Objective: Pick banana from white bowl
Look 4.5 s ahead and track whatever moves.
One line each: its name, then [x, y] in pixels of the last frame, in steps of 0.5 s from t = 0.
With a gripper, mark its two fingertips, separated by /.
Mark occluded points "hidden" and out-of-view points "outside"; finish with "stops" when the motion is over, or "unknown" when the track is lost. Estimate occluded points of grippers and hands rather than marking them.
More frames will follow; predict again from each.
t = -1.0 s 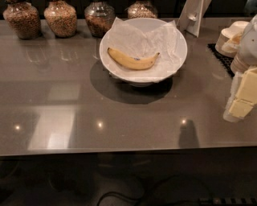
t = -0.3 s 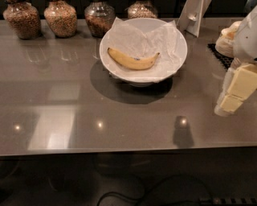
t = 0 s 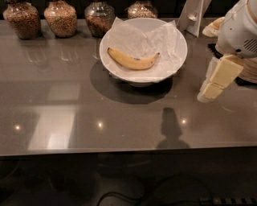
robot gripper: [204, 99]/[204, 32] [178, 79]/[182, 17] [155, 64]/[159, 9] [151, 62]/[153, 18] [147, 60]/[148, 28] [143, 61]/[142, 37] [139, 67]/[137, 46] [135, 71]/[132, 53] [131, 72]/[128, 54] [131, 72]/[129, 57]

